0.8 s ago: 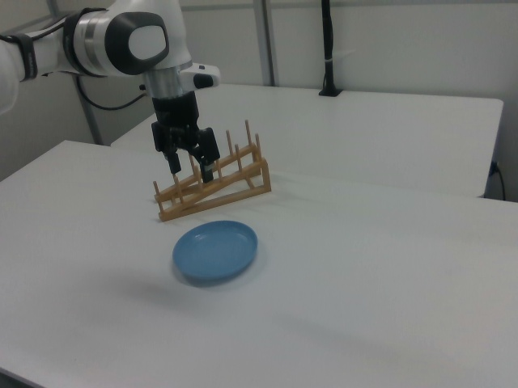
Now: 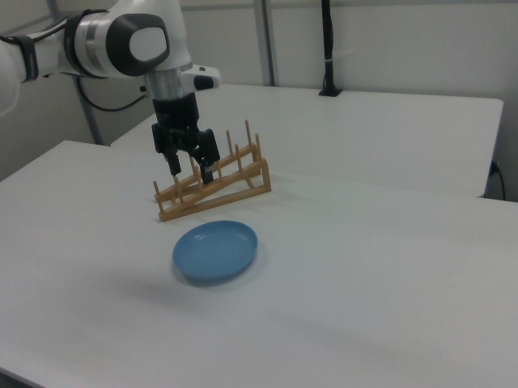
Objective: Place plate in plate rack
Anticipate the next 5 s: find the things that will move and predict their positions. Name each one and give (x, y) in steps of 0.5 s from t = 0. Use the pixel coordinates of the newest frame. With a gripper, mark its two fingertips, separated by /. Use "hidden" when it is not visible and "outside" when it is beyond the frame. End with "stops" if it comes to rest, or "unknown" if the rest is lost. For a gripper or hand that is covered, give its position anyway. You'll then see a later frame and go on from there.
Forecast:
blue plate: (215, 251) (215, 251) (215, 251) (215, 251) (217, 246) (218, 240) (220, 235) (236, 183) (245, 141) (240, 118) (229, 117)
gripper: (209, 183)/(179, 175) (224, 186)/(193, 177) (267, 226)/(234, 216) (274, 250)/(244, 243) (273, 253)/(248, 248) (259, 253)/(252, 252) (258, 237)/(255, 237) (271, 183)/(269, 183) (282, 116)/(280, 116) (260, 93)/(259, 93) (243, 87)/(241, 88)

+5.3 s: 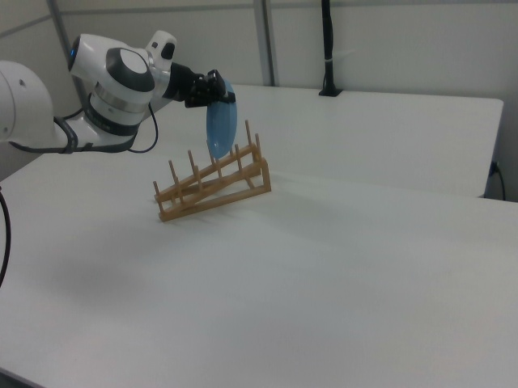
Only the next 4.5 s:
blue plate: (221, 119) (222, 115) (224, 124) (225, 133) (226, 143) stops
gripper: (234, 98)/(233, 99) (233, 97)/(232, 98) (235, 98)/(234, 99) (234, 109)/(233, 110) (229, 109)/(226, 111) (226, 112)/(218, 118) (211, 104)/(201, 103) (192, 140)/(173, 132) (175, 151)/(146, 141) (187, 158)/(156, 148)

